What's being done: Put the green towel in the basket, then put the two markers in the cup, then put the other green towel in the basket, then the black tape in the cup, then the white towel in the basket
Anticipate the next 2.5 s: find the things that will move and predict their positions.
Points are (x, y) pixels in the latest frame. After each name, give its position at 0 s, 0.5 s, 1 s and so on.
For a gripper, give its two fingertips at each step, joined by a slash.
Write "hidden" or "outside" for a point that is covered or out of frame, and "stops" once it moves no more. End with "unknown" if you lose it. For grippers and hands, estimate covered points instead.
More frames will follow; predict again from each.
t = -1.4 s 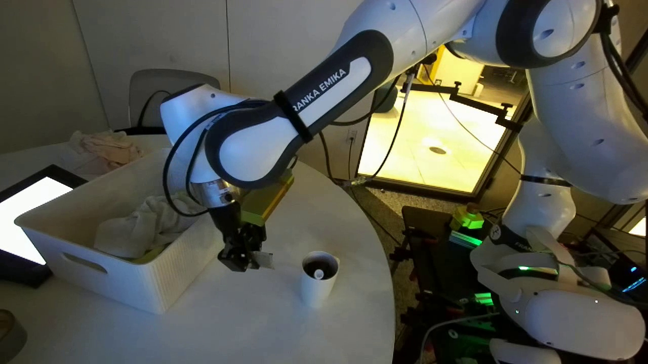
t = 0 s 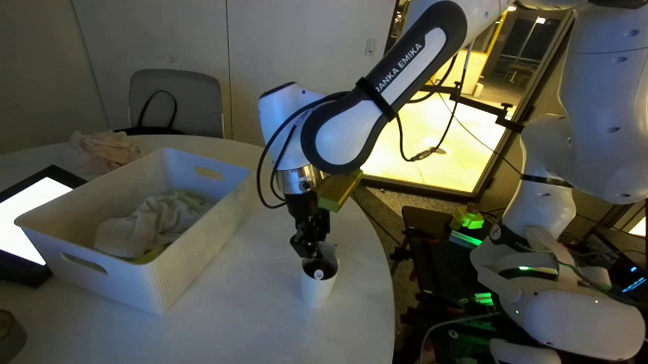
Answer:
black tape roll: (309, 247) (310, 251) (312, 258) (314, 264) (311, 265) (307, 266)
white cup: (319, 280) (318, 280) (314, 279) (308, 278) stops
marker with white end: (317, 284) (314, 283) (310, 281) (305, 278) stops
gripper: (320, 255)/(318, 258) (320, 258)/(318, 261) (318, 256)/(312, 265) (318, 242)/(307, 258) (331, 206)/(314, 230) (365, 170)/(350, 192)

